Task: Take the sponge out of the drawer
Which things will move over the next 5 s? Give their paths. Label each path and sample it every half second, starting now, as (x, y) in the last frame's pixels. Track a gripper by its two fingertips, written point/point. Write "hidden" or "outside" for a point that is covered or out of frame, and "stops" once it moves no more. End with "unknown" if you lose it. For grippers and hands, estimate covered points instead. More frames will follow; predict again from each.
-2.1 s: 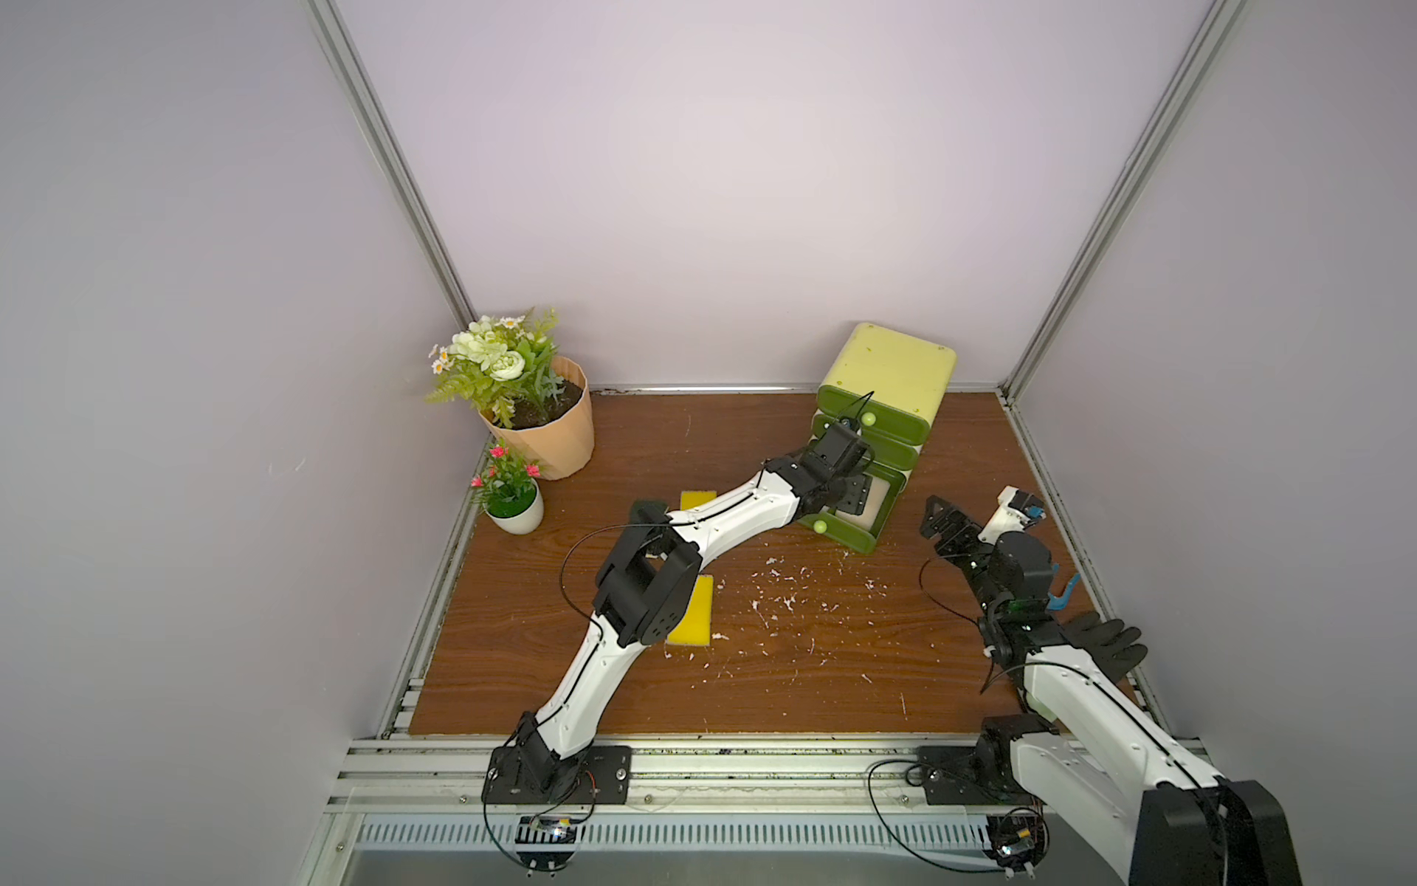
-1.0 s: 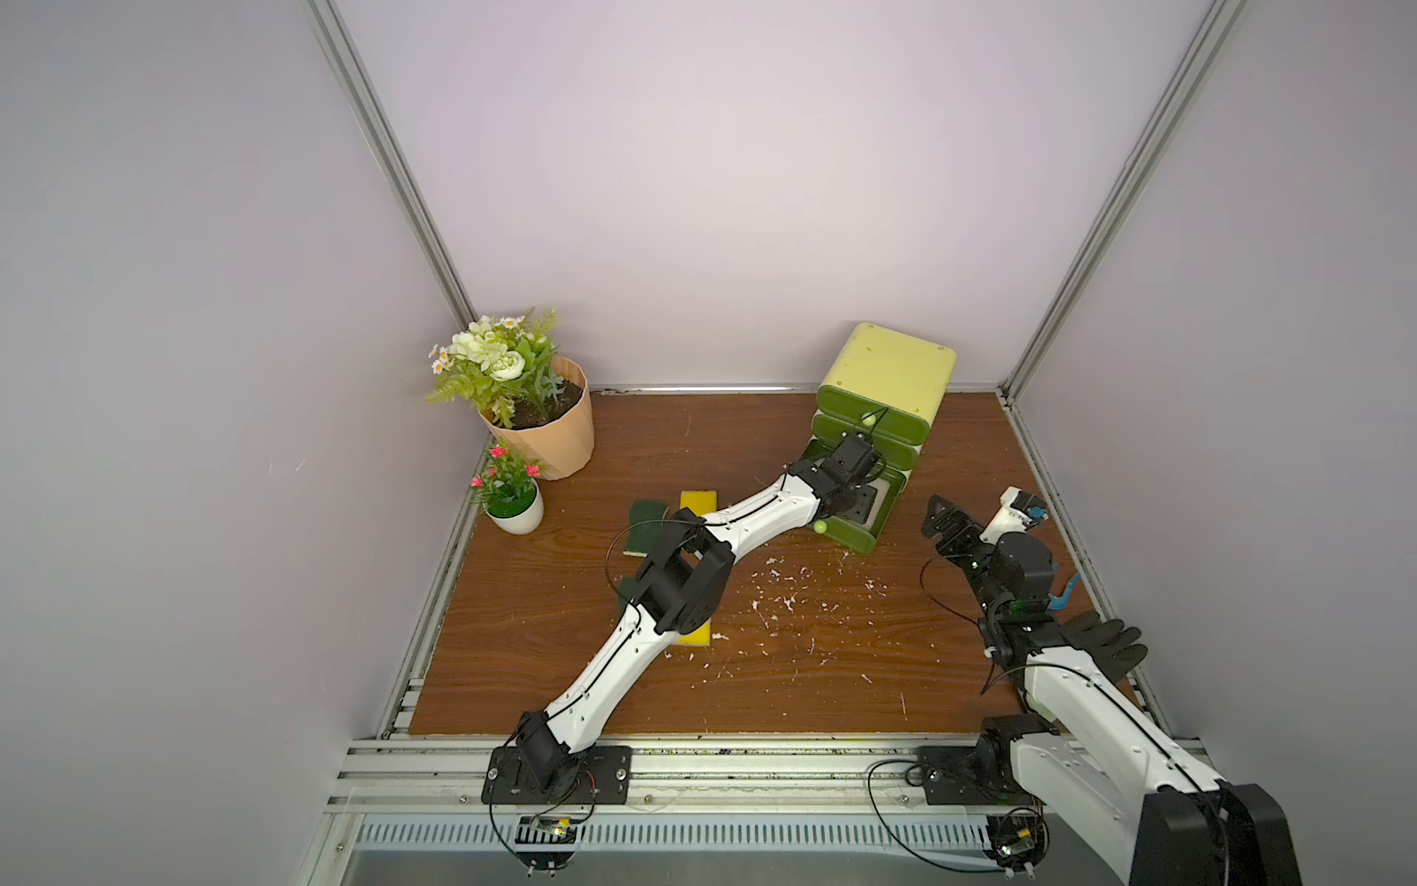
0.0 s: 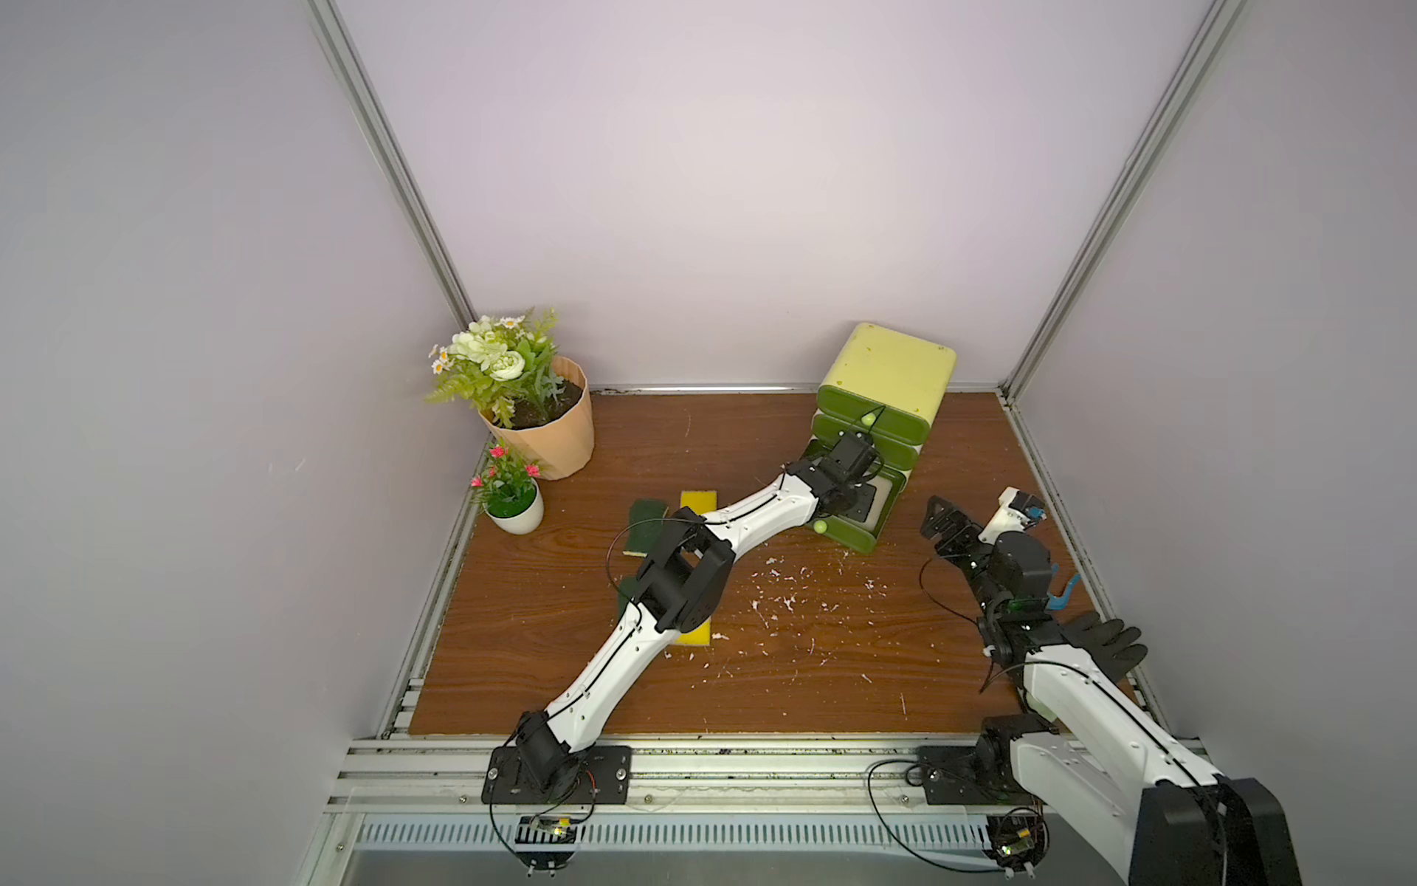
pale pink sponge: (868, 501) (867, 495) (866, 489) (849, 489) (809, 498) (763, 516) (753, 522) stops
robot's left gripper: (859, 498)/(860, 498) (861, 489)/(862, 489) (861, 477)/(862, 477) (842, 484)/(843, 484) (798, 494)/(799, 494) (749, 517)/(749, 517) (743, 531)/(743, 531) (742, 521)/(748, 521) (728, 517)/(757, 515) (717, 518)/(756, 515) (680, 522)/(732, 522)
robot's right gripper: (933, 497)/(972, 522) (933, 497)/(972, 522) (933, 497)/(972, 522) (933, 497)/(972, 522) (932, 497)/(972, 522) (932, 497)/(971, 522) (932, 497)/(971, 522) (931, 498)/(971, 522) (929, 499)/(969, 523) (907, 505)/(945, 526) (872, 491)/(907, 506)

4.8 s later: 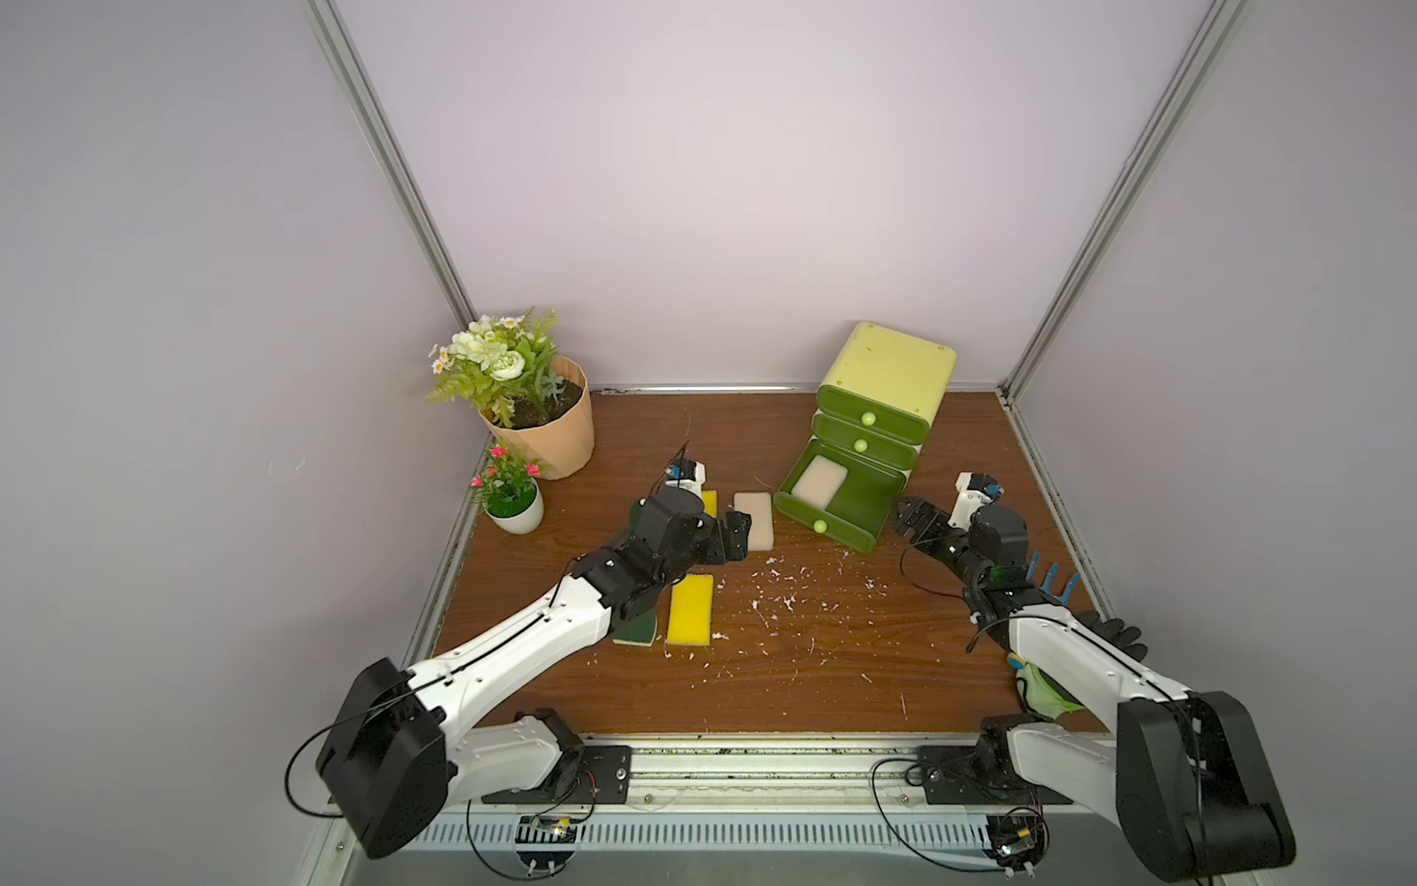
robot's left gripper: (700, 520)/(748, 516) (655, 524)/(710, 530) (622, 533)/(680, 539) stops
robot's right gripper: (892, 498)/(928, 517) (848, 489)/(883, 501) (826, 481)/(860, 495) (819, 478)/(850, 496) (816, 478)/(842, 494) (816, 479)/(836, 491) (829, 485)/(829, 485) (833, 484)/(833, 484) (833, 467)/(844, 474) (821, 475)/(842, 490) (815, 476)/(835, 492)

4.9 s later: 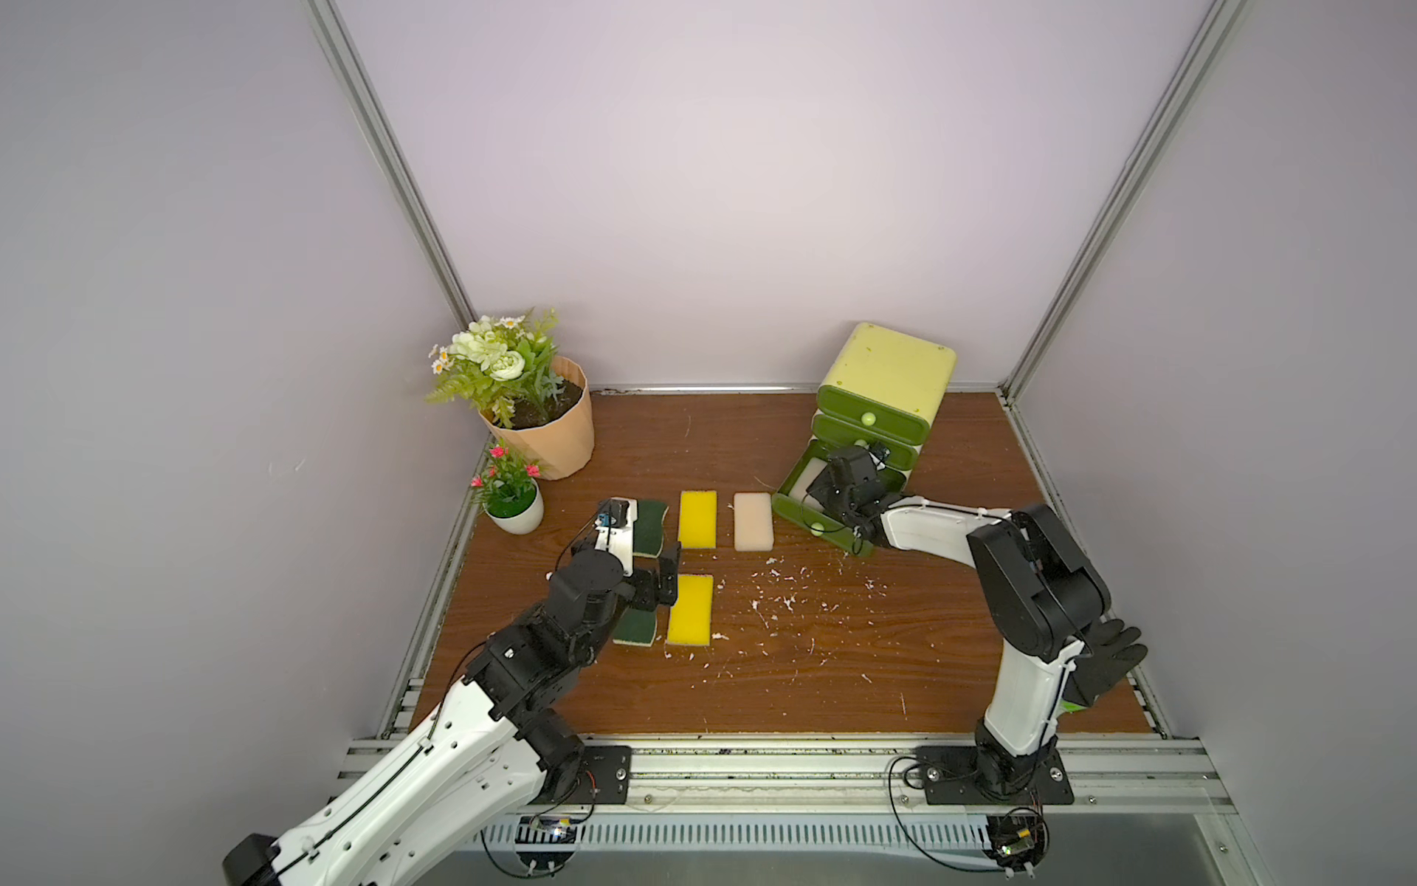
pale pink sponge: (815, 483) (817, 481) (813, 482) (817, 470) (826, 465) (828, 467) (826, 477) (821, 489) (811, 513) (799, 545) (786, 582)
robot's right gripper: (817, 476)/(837, 492) (814, 477)/(827, 488) (824, 488)/(824, 488) (833, 474)/(833, 474) (839, 470)/(839, 470) (843, 471)/(843, 471) (842, 479)/(842, 479) (838, 484)/(838, 484) (827, 508)/(827, 508) (813, 548)/(813, 548) (799, 579)/(799, 579)

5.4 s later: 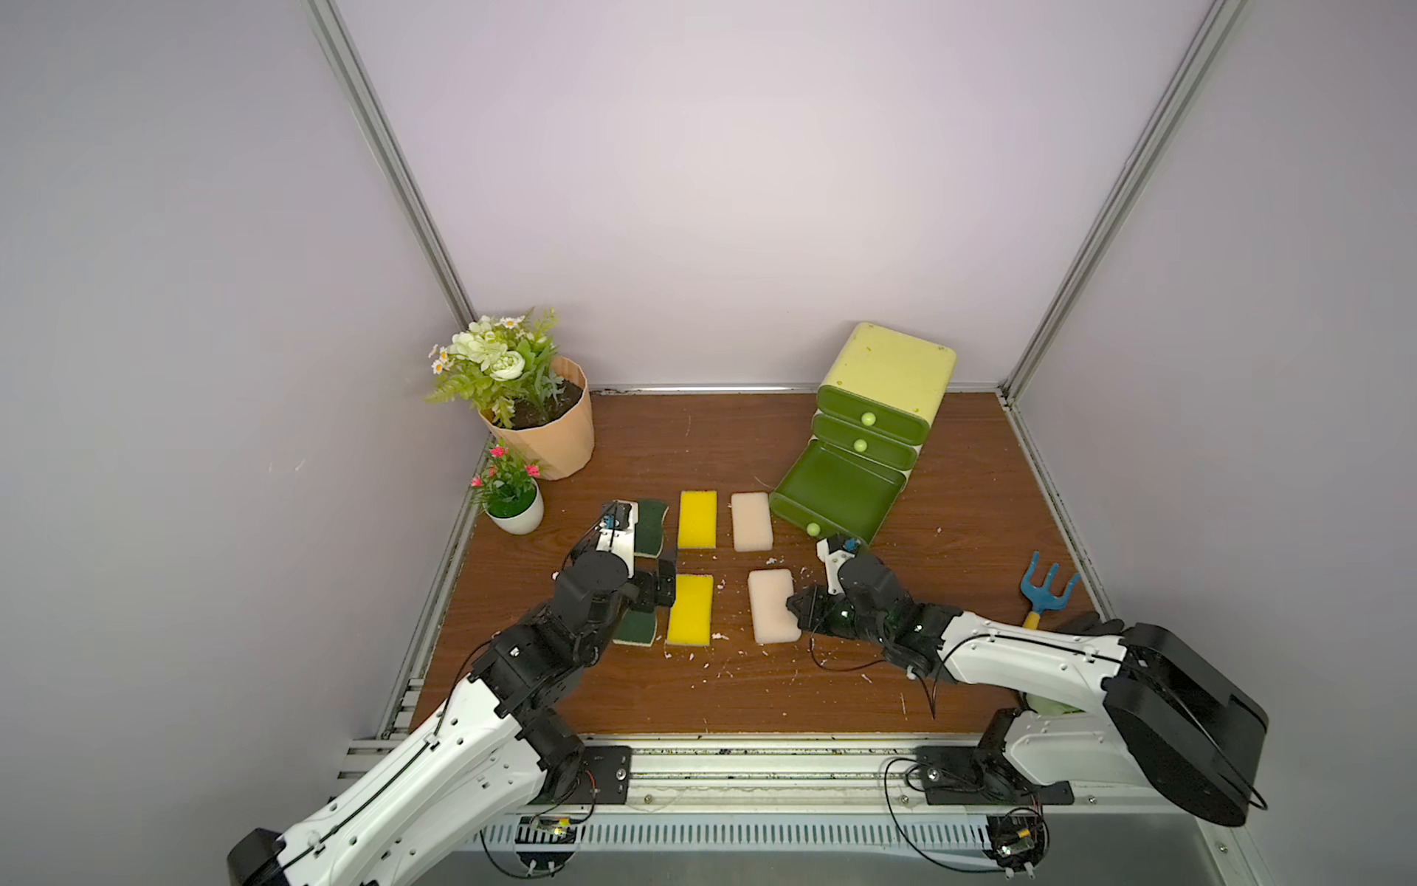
green drawer: (837, 496) (837, 496) (837, 496) (837, 496) (837, 496) (837, 496) (843, 488) (851, 475) (855, 466) stops
robot's right gripper: (788, 601)/(788, 601) (779, 612)/(781, 613) (765, 603)/(784, 608) (781, 558)/(816, 561) (799, 540)/(839, 549) (802, 528)/(841, 542) (802, 502)/(840, 517) (810, 487)/(844, 505) (818, 471)/(846, 492) (832, 471)/(854, 494) (869, 474)/(893, 499)

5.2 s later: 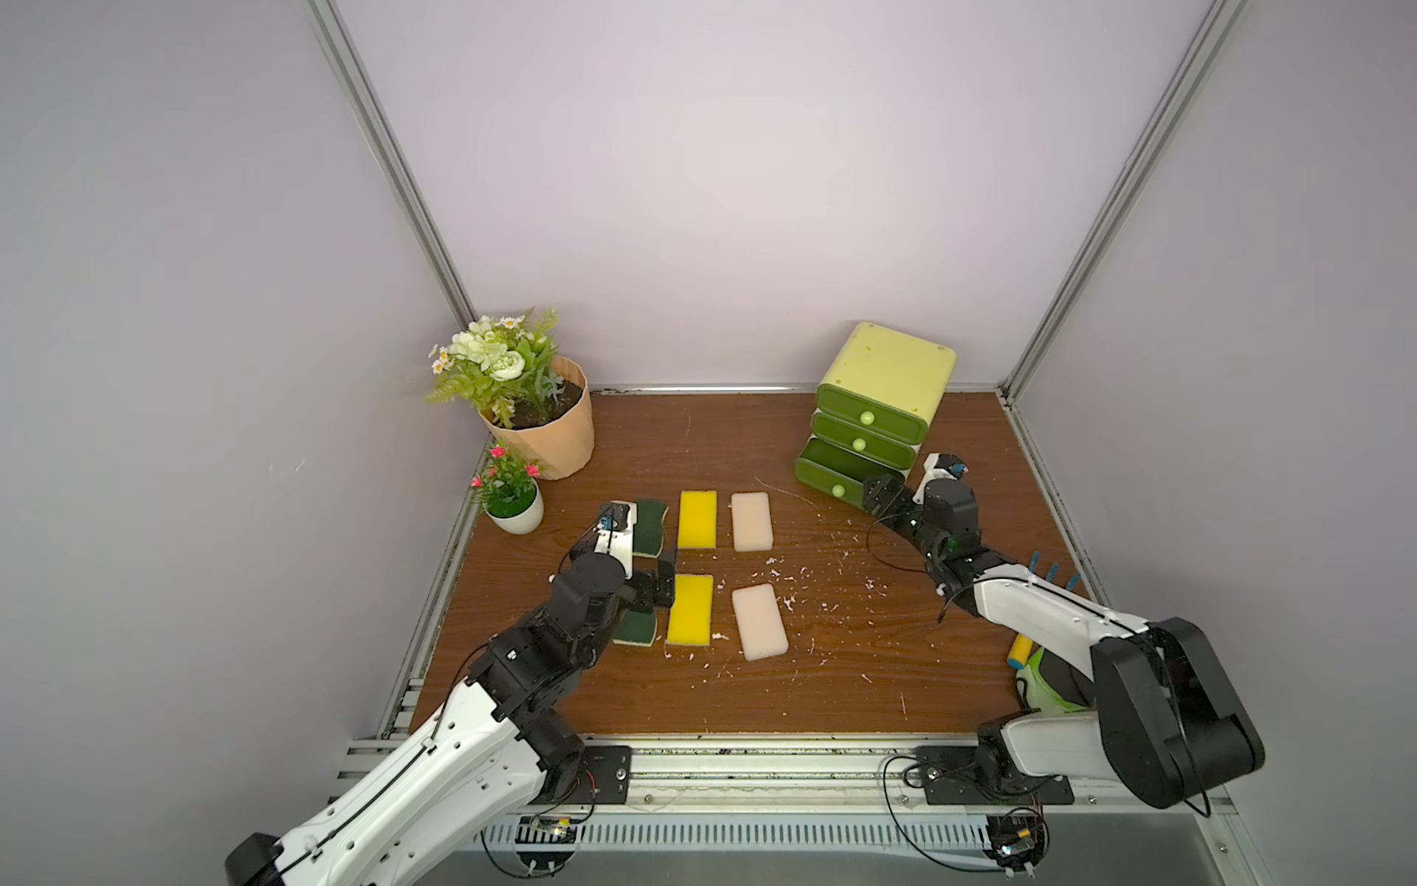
robot's left gripper: (616, 537)/(675, 545) (616, 538)/(675, 545) (618, 538)/(676, 546) (619, 538)/(677, 546) (620, 538)/(677, 546) (620, 538)/(677, 547) (619, 539)/(677, 547) (615, 541)/(673, 550) (608, 545)/(665, 543) (599, 539)/(653, 528) (593, 535)/(649, 525)
robot's right gripper: (867, 479)/(900, 498) (878, 497)/(924, 500) (866, 516)/(913, 503) (885, 498)/(932, 487) (900, 486)/(944, 477) (892, 487)/(923, 471) (885, 500)/(920, 482) (857, 493)/(914, 476) (852, 517)/(907, 500) (863, 510)/(919, 497) (875, 509)/(930, 500)

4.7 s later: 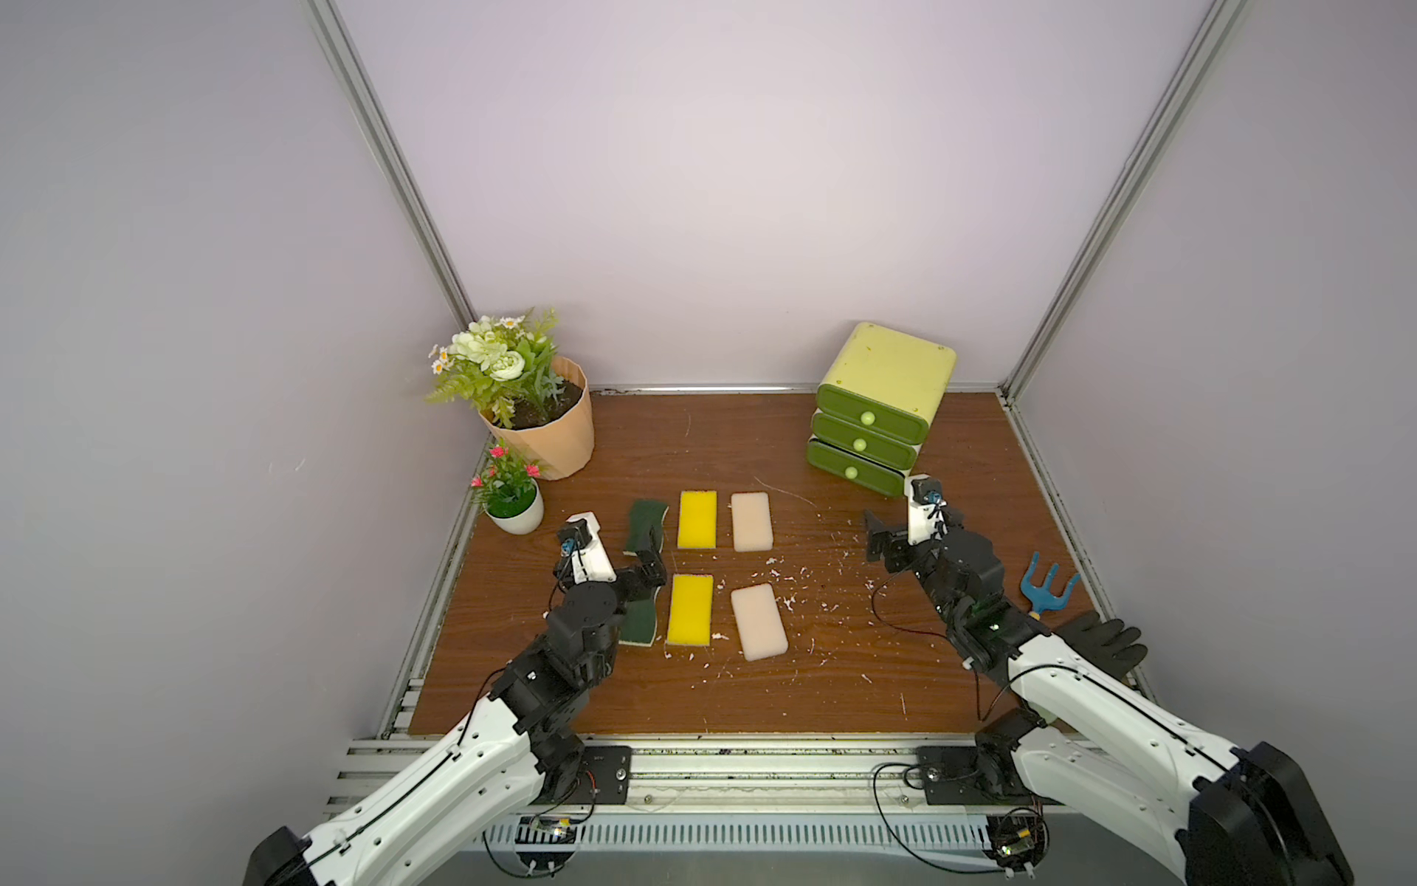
robot's left gripper: (595, 536)/(650, 524) (587, 533)/(645, 522) (536, 531)/(592, 511) (537, 529)/(593, 514) (545, 524)/(601, 513) stops
robot's right gripper: (867, 510)/(922, 498) (879, 510)/(933, 503) (903, 505)/(957, 506) (908, 515)/(960, 512) stops

